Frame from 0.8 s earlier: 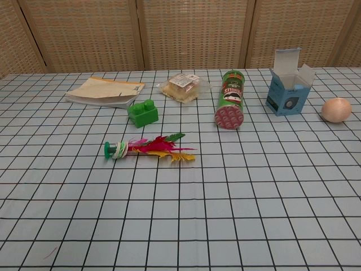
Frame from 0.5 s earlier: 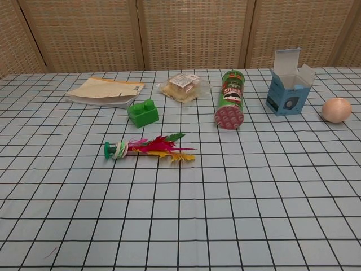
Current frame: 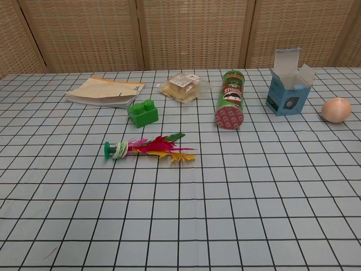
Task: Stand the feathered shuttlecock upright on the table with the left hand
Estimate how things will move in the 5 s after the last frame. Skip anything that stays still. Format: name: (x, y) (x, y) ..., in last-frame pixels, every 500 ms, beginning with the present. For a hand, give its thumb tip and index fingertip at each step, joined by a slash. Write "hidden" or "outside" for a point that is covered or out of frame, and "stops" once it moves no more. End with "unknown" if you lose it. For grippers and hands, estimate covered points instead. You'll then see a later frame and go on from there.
colorful feathered shuttlecock: (150, 148) (150, 148) (150, 148) (150, 148) (150, 148) (150, 148) (150, 148) (147, 146) (139, 138) (124, 119) (111, 107)
five-fingered robot hand: outside (39, 130)/(58, 90) (136, 135)/(149, 110) (166, 149)/(173, 131) (178, 153)/(183, 142) (186, 154)/(189, 147) (184, 151)/(185, 149) (176, 144)/(174, 149) (162, 124)/(164, 123) (130, 95)/(134, 91) (94, 75)/(100, 69)

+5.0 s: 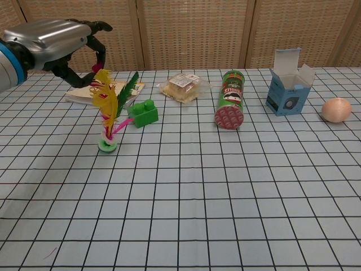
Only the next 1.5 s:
colorful feathered shuttlecock: (111, 107) (92, 102) (87, 107) (82, 112)
five-fingered robot hand: (94, 75)/(100, 69) (77, 69)/(81, 63) (66, 90)/(84, 64) (58, 106)/(86, 66)

